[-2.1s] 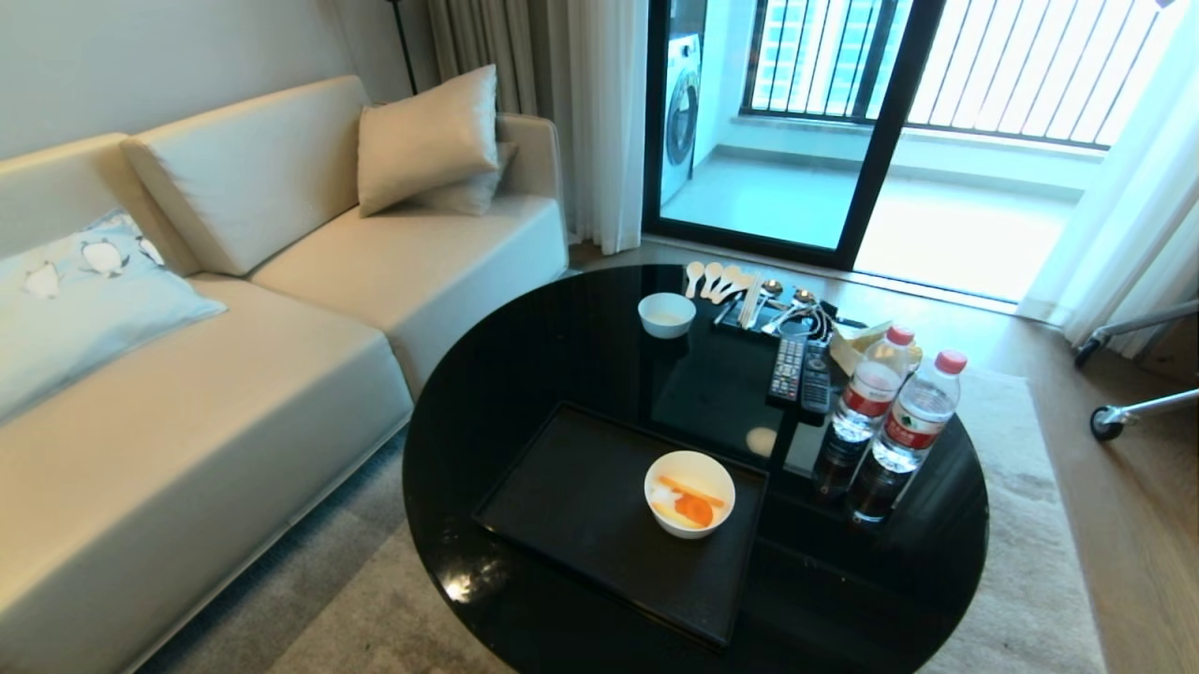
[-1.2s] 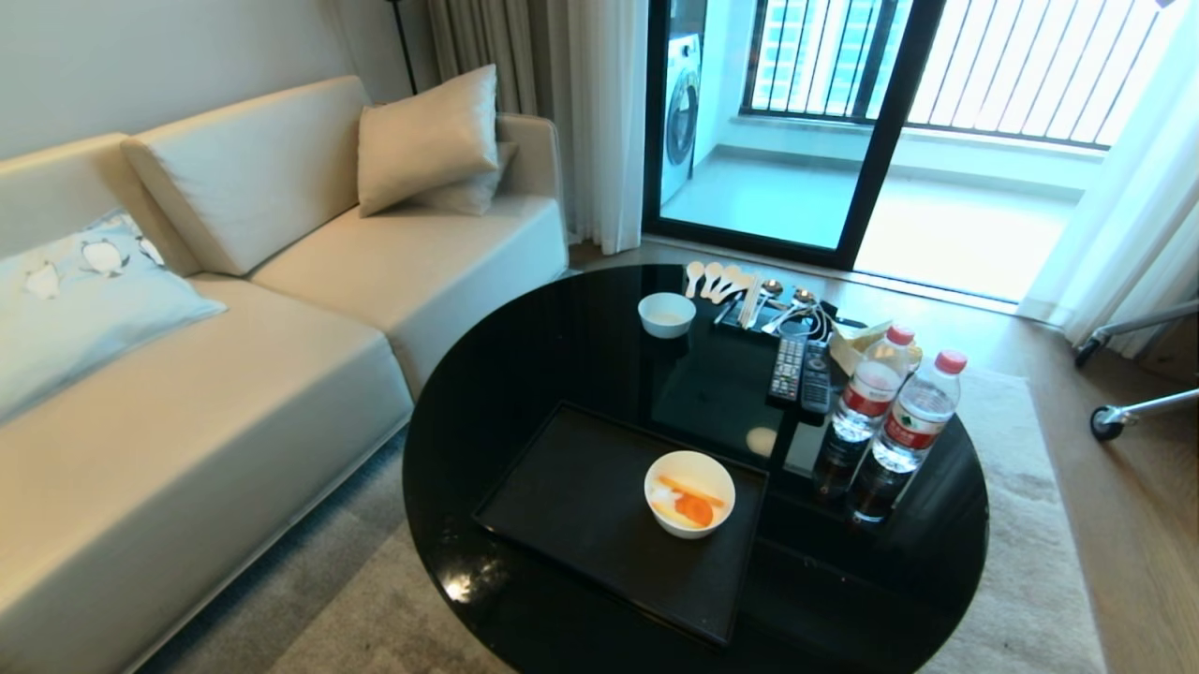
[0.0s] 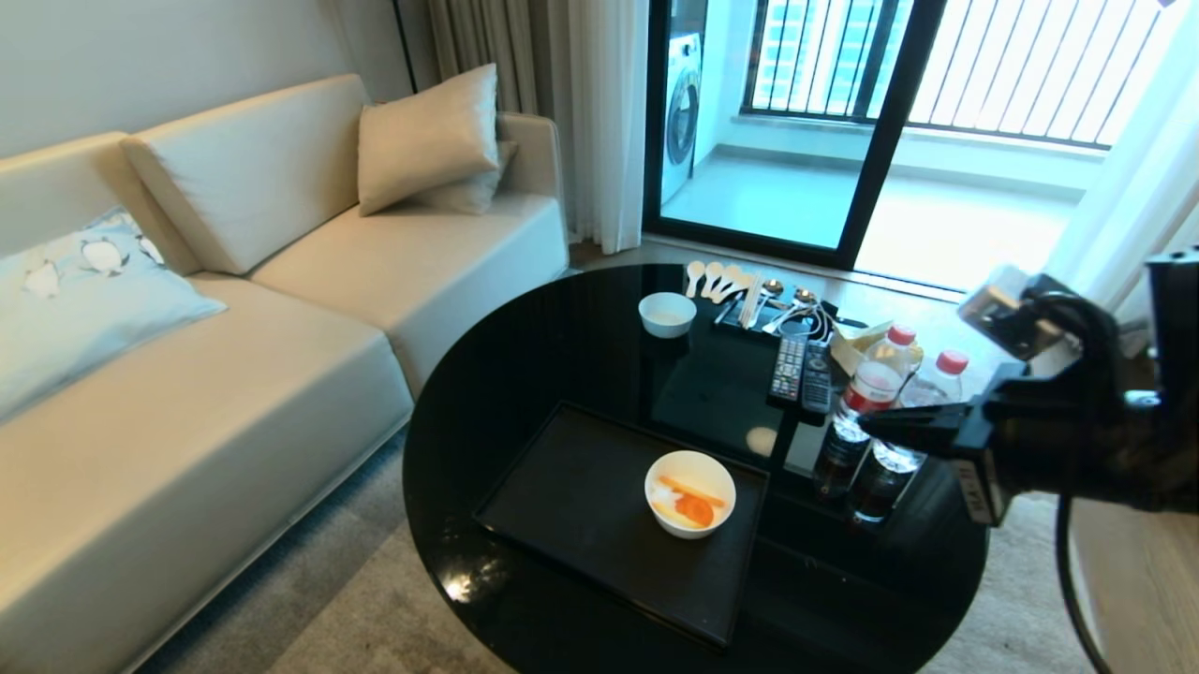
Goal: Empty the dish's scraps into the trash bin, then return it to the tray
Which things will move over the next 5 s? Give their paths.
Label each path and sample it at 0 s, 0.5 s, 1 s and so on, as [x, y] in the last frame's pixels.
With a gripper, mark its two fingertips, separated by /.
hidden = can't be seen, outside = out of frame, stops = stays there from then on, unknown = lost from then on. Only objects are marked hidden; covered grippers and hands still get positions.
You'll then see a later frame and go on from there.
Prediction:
robot's right gripper: [860, 421]/[861, 420] [762, 498]/[764, 497] [713, 514]/[715, 514] [690, 516]/[697, 518] [680, 491]/[735, 507] [683, 475]/[751, 497] [688, 476]/[759, 499] [688, 475]/[759, 500] [702, 486]/[749, 502] [721, 498]/[722, 498] [725, 495]/[727, 495]

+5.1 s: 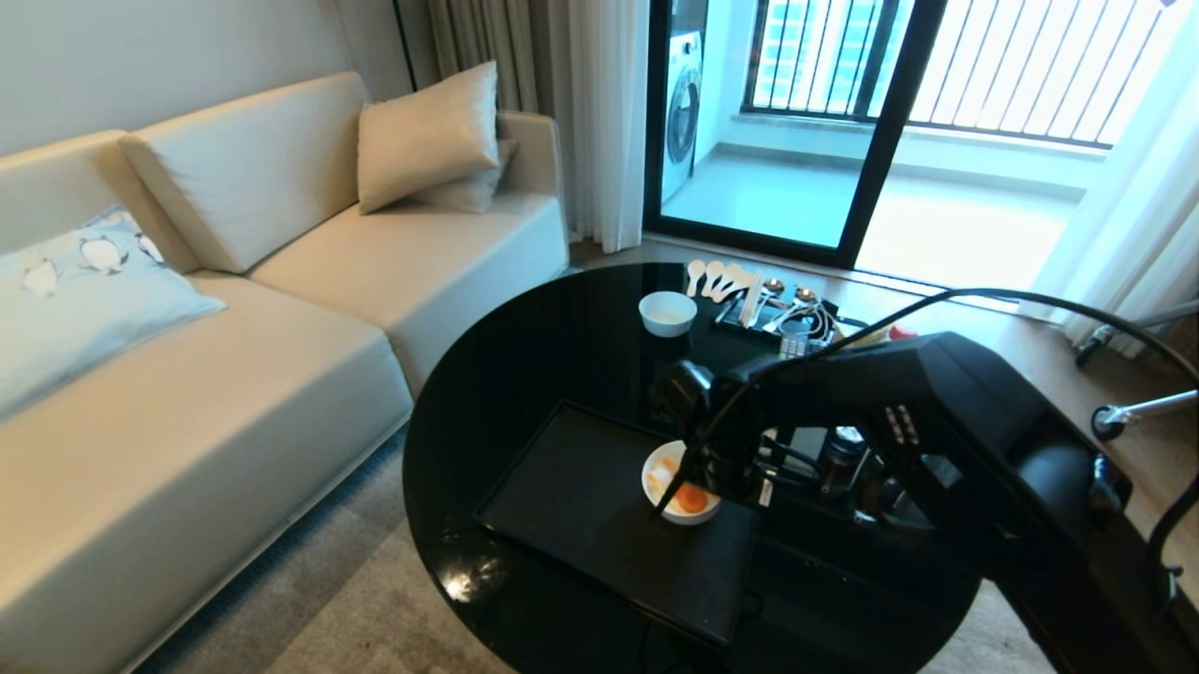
white bowl with vegetable scraps: [684, 483] [710, 459] [793, 470] [904, 499] [1022, 557] [1105, 632] [1129, 664] [1123, 663] [1118, 661] [1092, 641] [1070, 633]
robot's right gripper: [728, 491]/[729, 491] [750, 461]/[751, 461] [812, 463]/[814, 463] [947, 509]/[949, 510] [1107, 589]/[1110, 591] outside outside outside outside [1148, 660]/[1151, 661] [1135, 654]/[1138, 655]

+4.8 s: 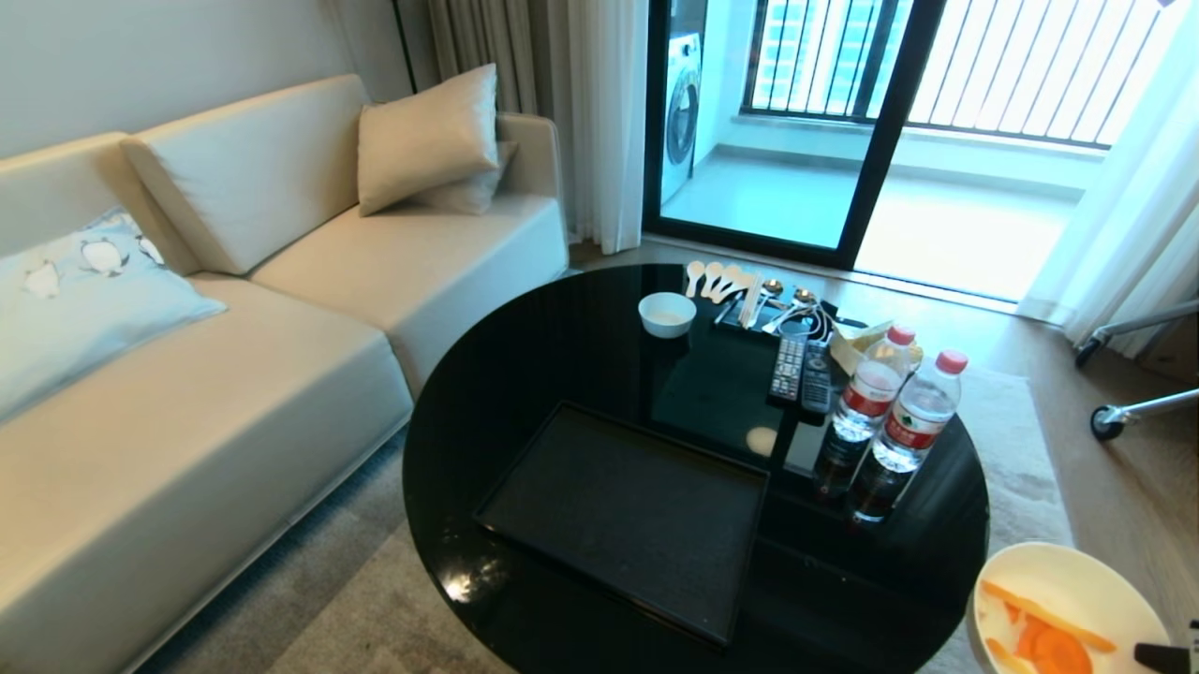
white bowl with vegetable scraps: [1072, 629] [1068, 640] [1067, 649] [1065, 658] stops
robot's right gripper: [1137, 651]/[1140, 652] [1132, 653]/[1135, 653] [1124, 657]/[1127, 657] outside stops

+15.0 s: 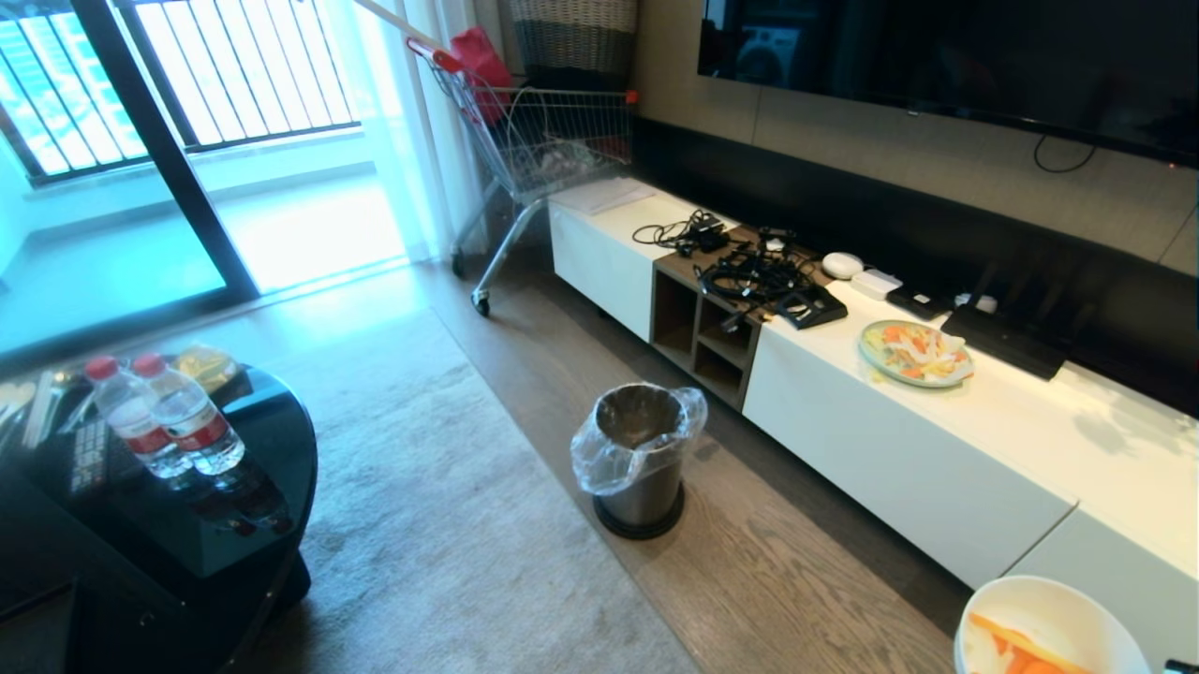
white bowl with vegetable scraps: [1053, 657] [1053, 657] [1053, 657] [1049, 657] [1048, 658] [1047, 659] [1047, 659] [1046, 658] [1043, 658] [1033, 645] [1019, 623]
robot's right gripper: outside outside outside outside outside outside outside outside outside outside [1090, 648]/[1093, 649]

